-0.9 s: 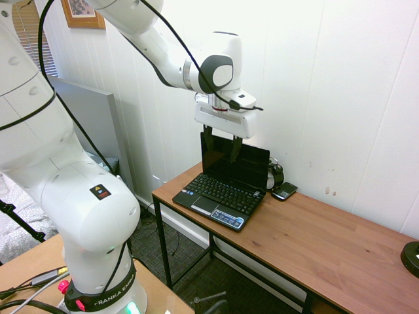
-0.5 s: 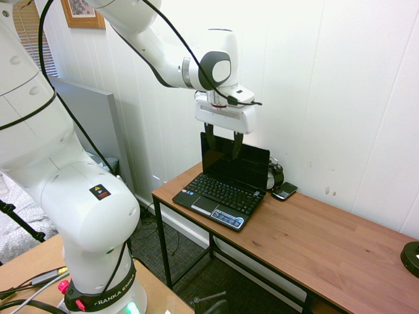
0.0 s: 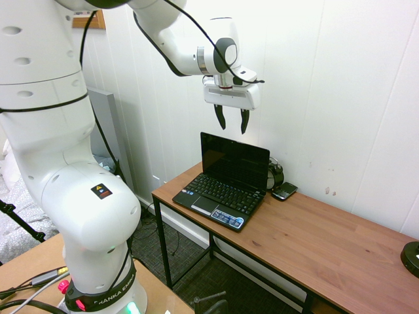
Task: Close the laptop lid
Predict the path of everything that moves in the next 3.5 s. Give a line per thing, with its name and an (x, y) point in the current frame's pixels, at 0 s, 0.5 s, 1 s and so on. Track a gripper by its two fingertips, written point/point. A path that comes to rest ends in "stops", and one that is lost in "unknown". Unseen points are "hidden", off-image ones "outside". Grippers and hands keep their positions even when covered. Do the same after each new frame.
black laptop: (225, 181) (225, 181) (224, 182) (223, 184) (221, 187) (220, 193) (219, 196) (219, 198)
gripper: (244, 131)/(225, 127) (240, 136)/(230, 132) (238, 139)/(235, 138) (233, 148)/(233, 148) (224, 160)/(224, 160) (220, 168)/(220, 168) (219, 177)/(219, 177) (215, 185)/(215, 185)

